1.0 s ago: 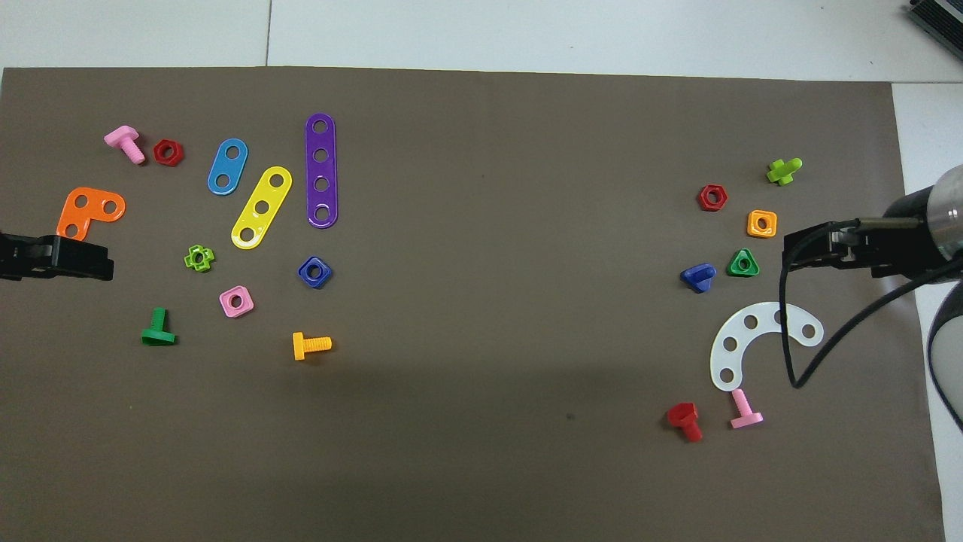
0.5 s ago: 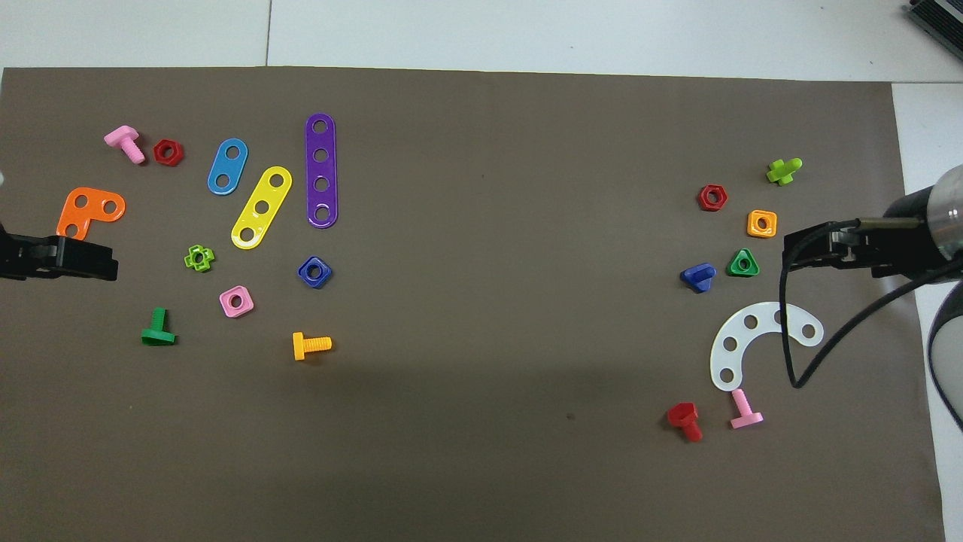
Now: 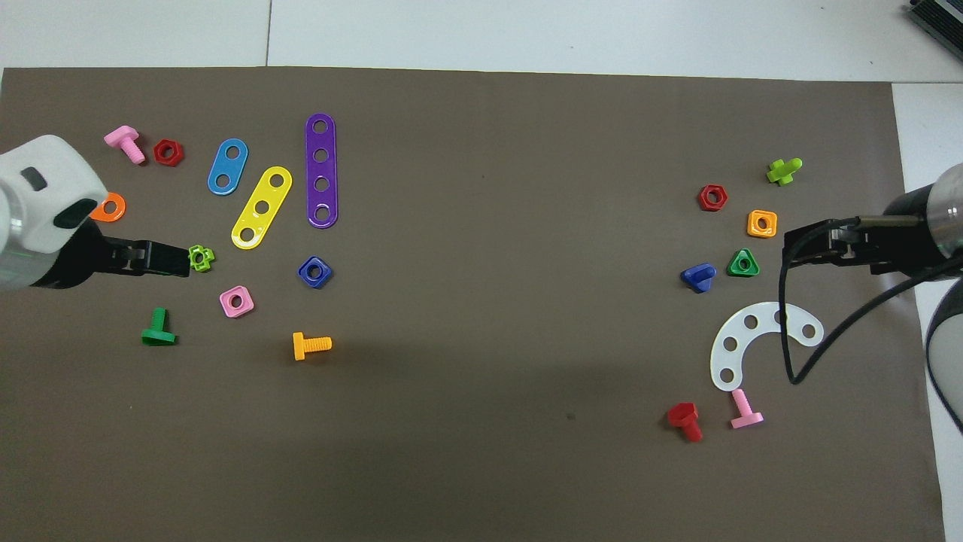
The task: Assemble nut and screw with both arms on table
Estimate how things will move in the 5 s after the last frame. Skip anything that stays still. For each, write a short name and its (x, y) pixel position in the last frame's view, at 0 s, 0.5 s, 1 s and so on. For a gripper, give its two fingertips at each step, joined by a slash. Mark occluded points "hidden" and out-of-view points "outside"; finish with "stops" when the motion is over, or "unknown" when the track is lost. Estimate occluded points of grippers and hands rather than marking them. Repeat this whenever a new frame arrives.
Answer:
blue nut: (315, 273) (315, 273) (315, 273) hidden hidden hidden (290, 266) (256, 254) (287, 247) (372, 253) (451, 254)
blue screw: (698, 277) (698, 277) (698, 277) (697, 277) (693, 278) (689, 278) (686, 279) hidden hidden (513, 275) (513, 275)
robot's left gripper: (179, 265)/(104, 262) (297, 263)/(238, 251) (316, 275)/(265, 252) (333, 283)/(289, 256) (328, 281)/(296, 261) (323, 276)/(300, 267) (284, 263)/(254, 264) (256, 252)/(224, 255) (300, 241)/(269, 249) (385, 246)/(358, 259) (473, 246)/(450, 262)
robot's right gripper: (873, 263)/(790, 257) (852, 250)/(777, 242) (816, 255)/(754, 251) (744, 252)/(695, 252) (714, 265)/(674, 266) (704, 269)/(681, 270) (667, 265)/(656, 265) (554, 269)/(544, 268) (524, 270)/(508, 267) (606, 244)/(549, 229) (759, 214)/(694, 198)

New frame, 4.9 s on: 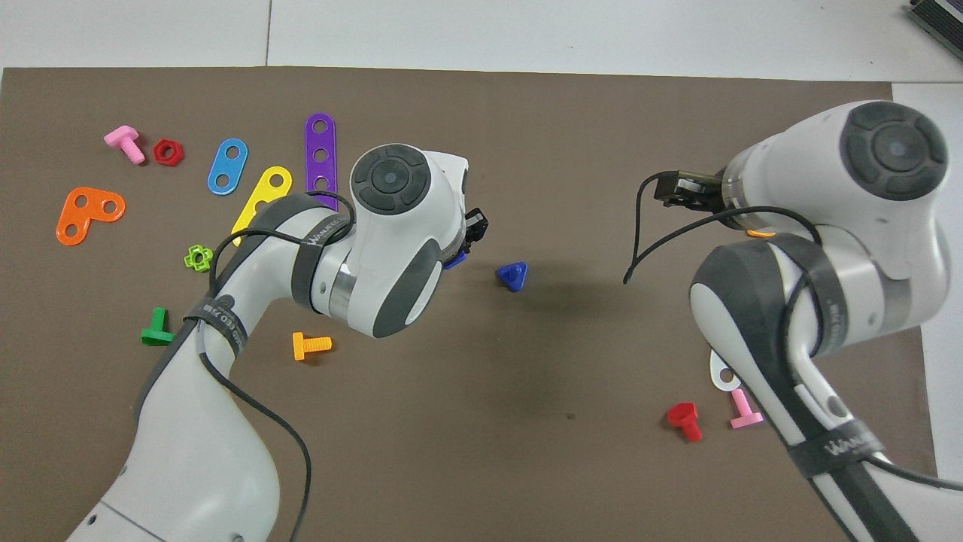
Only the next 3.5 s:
blue nut: (451, 254) hidden hidden hidden hidden (509, 279) stops
robot's left gripper: (461, 246)/(437, 261) (518, 258)/(495, 274) (536, 262)/(513, 278) (528, 265)/(505, 280) (524, 272)/(502, 286) (493, 242)/(447, 273) (338, 243)/(269, 263) (172, 260)/(93, 269)
robot's right gripper: (734, 215)/(671, 199) (842, 230)/(767, 215) (893, 226)/(810, 217) (877, 234)/(796, 230) (875, 239)/(794, 236) (879, 245)/(798, 241) (891, 257)/(807, 252) (890, 257)/(806, 253)

